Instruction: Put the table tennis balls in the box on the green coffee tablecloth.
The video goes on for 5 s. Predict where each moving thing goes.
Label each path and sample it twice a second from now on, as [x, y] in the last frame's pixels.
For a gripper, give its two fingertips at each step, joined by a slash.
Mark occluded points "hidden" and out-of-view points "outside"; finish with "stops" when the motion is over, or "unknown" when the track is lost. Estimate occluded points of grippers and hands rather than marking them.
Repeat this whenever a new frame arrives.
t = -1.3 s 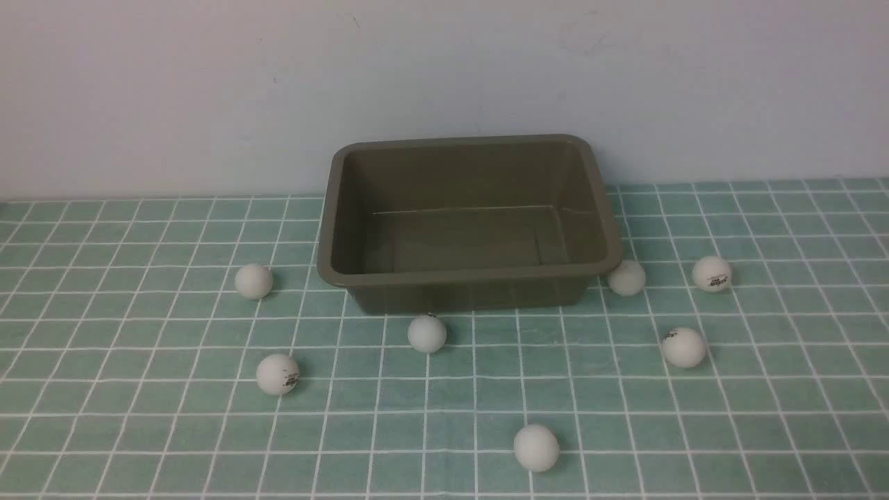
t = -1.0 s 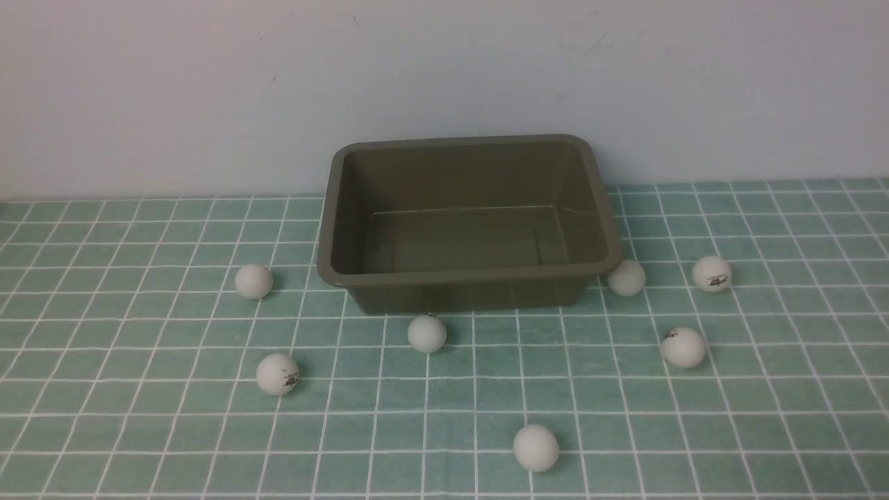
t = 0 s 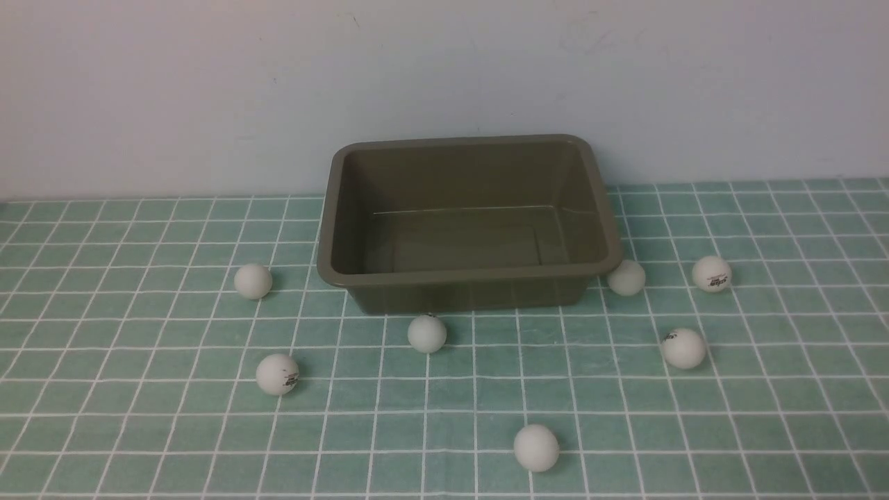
robot's left gripper: outside [27, 490]/[27, 490] [117, 464]/[117, 464] [101, 444]/[101, 444] outside [70, 275]/[70, 275] [165, 243]/[165, 243] [199, 193]/[201, 194] [214, 159]/[253, 166] [260, 220]/[309, 230] [266, 223]/[294, 231]

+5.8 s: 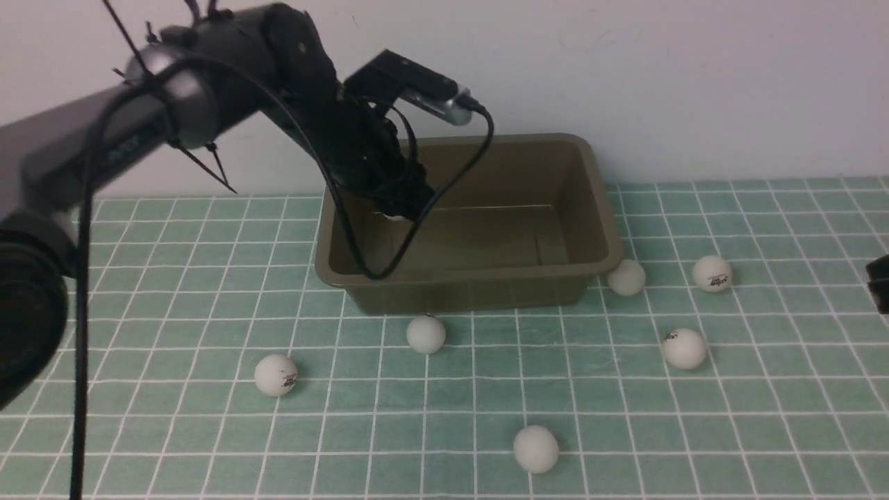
white table tennis ball: [392, 204] [417, 257] [426, 254] [445, 258] [463, 264] [474, 264] stops
white table tennis ball: [711, 274] [711, 274] [711, 274] [711, 274] [711, 274] [714, 274] [724, 262] [681, 183] [623, 158] [580, 193] [537, 229]
robot's left gripper: [437, 167]/[466, 186] [391, 146]/[428, 169] [324, 50]/[365, 70] [232, 280]/[271, 306] [238, 317]/[278, 347] [204, 315]/[253, 346] [279, 334]/[319, 357] [280, 317]/[321, 339] [282, 317]/[323, 338] [286, 335]/[326, 355] [291, 341]/[321, 355]
robot's right gripper: outside [836, 227]/[836, 227] [747, 201]/[752, 201] [722, 233]/[771, 231] [712, 267]/[752, 265] [718, 274]/[749, 272] [697, 133]/[728, 131] [572, 149]/[601, 141] [558, 154]/[588, 146] [554, 153]/[592, 143] [727, 25]/[783, 7]

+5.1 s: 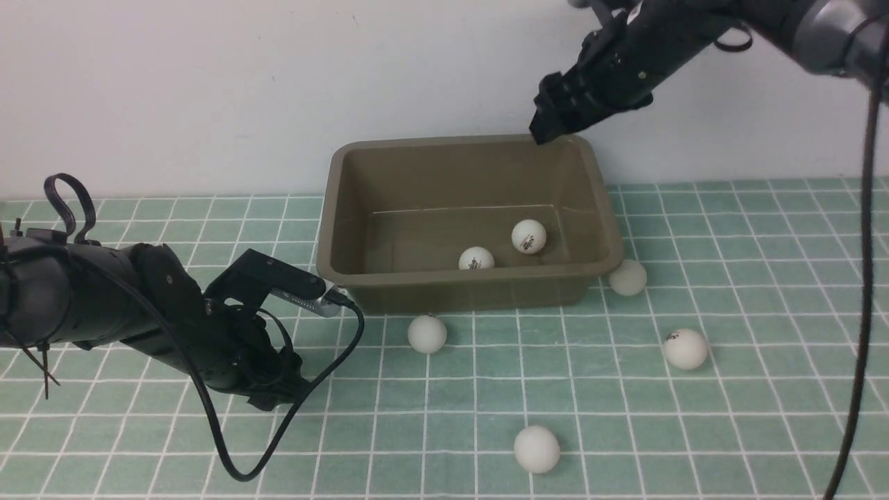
white table tennis ball: [528, 236] [487, 236] [446, 236] [428, 244] [426, 258] [449, 277] [453, 282] [441, 281] [427, 281] [413, 282] [417, 281]
white table tennis ball: hidden hidden hidden hidden hidden [403, 234] [425, 246] [441, 257] [445, 260] stops
white table tennis ball: [683, 349] [683, 349] [683, 349] [683, 349] [683, 349] [683, 349] hidden hidden hidden [520, 244] [509, 247]
robot's left gripper: [288, 328]/[319, 342] [378, 157]/[411, 172] [437, 145]/[464, 157] [432, 166]/[464, 183] [407, 84]/[441, 103] [290, 67]/[323, 82] [287, 260]/[318, 275] [251, 339]/[283, 360] [224, 335]/[257, 362] [142, 385]/[185, 418] [129, 399]/[174, 430]
robot's right gripper: [770, 53]/[828, 37] [756, 283]/[797, 277] [708, 300]/[745, 289] [702, 330]/[738, 319] [693, 350]/[724, 341] [714, 299]/[748, 290] [589, 184]/[618, 174] [539, 194]/[569, 185] [627, 109]/[668, 86] [772, 174]/[802, 152] [693, 240]/[708, 211]

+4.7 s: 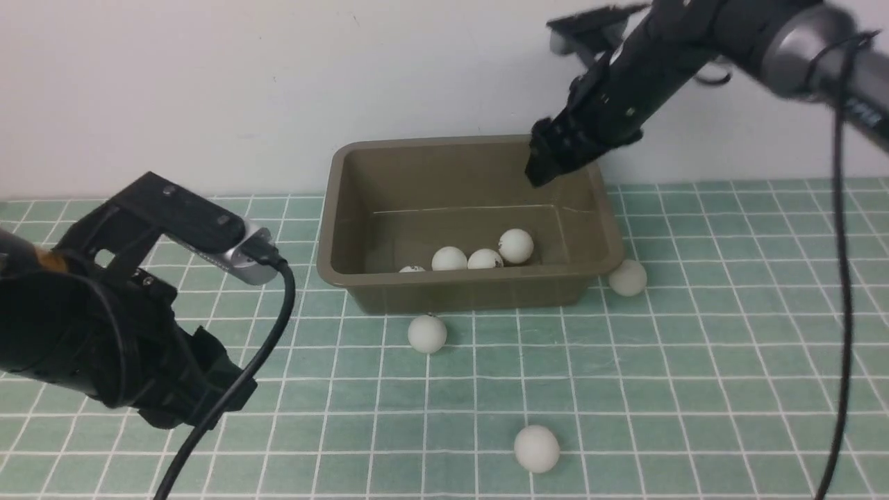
white table tennis ball: [515, 246] [508, 247] [511, 247] [513, 247] [513, 247] [513, 247] [513, 250] [515, 263] [518, 276] [513, 279] hidden
white table tennis ball: [626, 278] [626, 278] [626, 278] [626, 278] hidden hidden [650, 191] [578, 201] [506, 212] [482, 213] [489, 211]
robot's left gripper: [127, 383]/[172, 415] [132, 414]/[176, 446] [133, 418]/[176, 450] [132, 422]/[176, 454] [132, 424]/[176, 456] [133, 429]/[176, 460] [134, 450]/[176, 482] [136, 452]/[178, 484] [143, 473]/outside stops
robot's right gripper: [745, 218]/[768, 196] [682, 248]/[696, 219] [666, 266]/[678, 236] [641, 271]/[651, 240] [630, 277]/[644, 249] [648, 255]/[663, 231] [657, 189]/[677, 164] [534, 203]/[557, 180] [526, 196]/[557, 171] [643, 222]/[666, 204] [563, 367]/[583, 348]

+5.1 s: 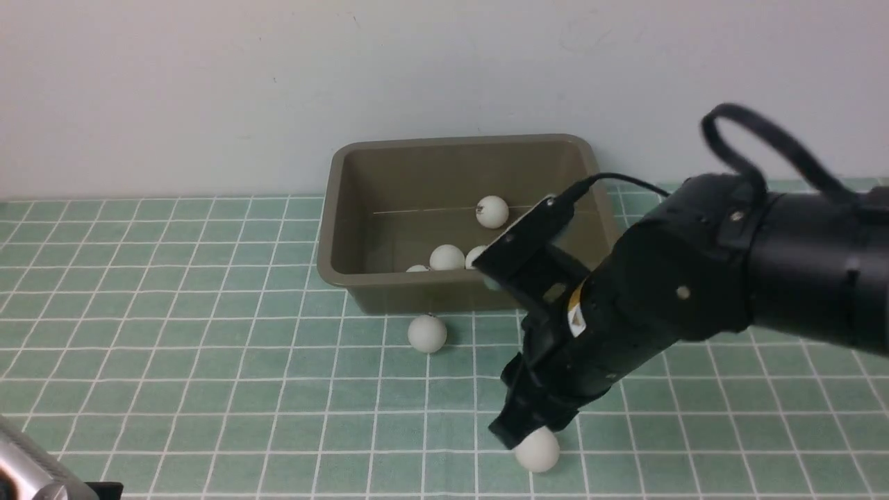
white table tennis ball: [492, 211] [507, 208] [510, 208] [503, 211] [492, 211] [488, 211] [488, 211] [488, 211] hidden [488, 211] [487, 210]
robot's left gripper: [143, 473]/outside [143, 473]/outside [143, 473]/outside [143, 473]/outside [143, 473]/outside [143, 475]/outside [143, 484]/outside [143, 484]/outside [146, 475]/outside [182, 448]/[222, 478] [248, 391]/[284, 428]
robot's right gripper: [553, 378]/[573, 358] [544, 424]/[580, 384] [535, 435]/[576, 393] [534, 445]/[574, 403] [526, 440]/[566, 399] [529, 459]/[567, 418] [535, 444]/[561, 414] [508, 359]/[536, 330] [530, 180]/[561, 157] [540, 211]/[574, 187] [629, 92]/[674, 58]

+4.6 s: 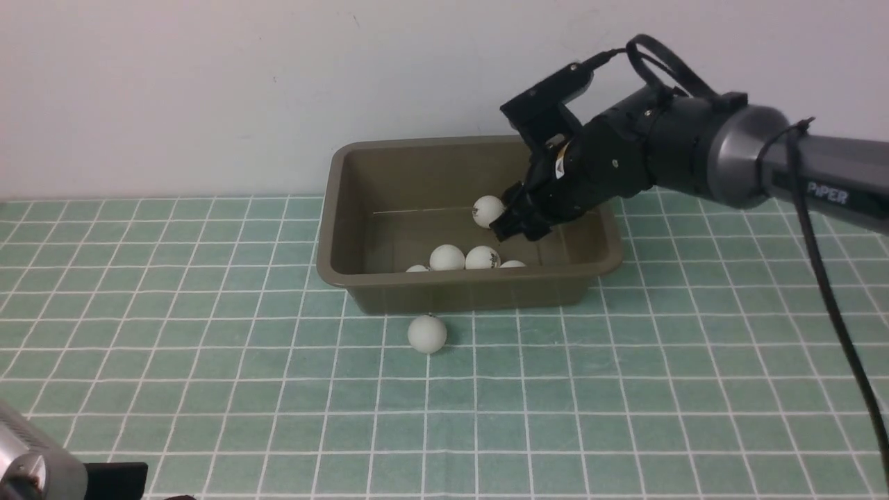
robot's left gripper: [189, 435]/[229, 463] [261, 367]/[297, 414] [343, 353]/[371, 391] [458, 456]/[475, 488] [382, 409]/[409, 416] [398, 372]/[440, 385] [421, 316]/[475, 338] [422, 320]/[476, 335] [438, 306]/[491, 318] [433, 288]/[484, 299] [445, 293]/[495, 307]
robot's right gripper: [540, 203]/[575, 178] [679, 63]/[730, 24] outside outside outside outside outside outside outside outside outside

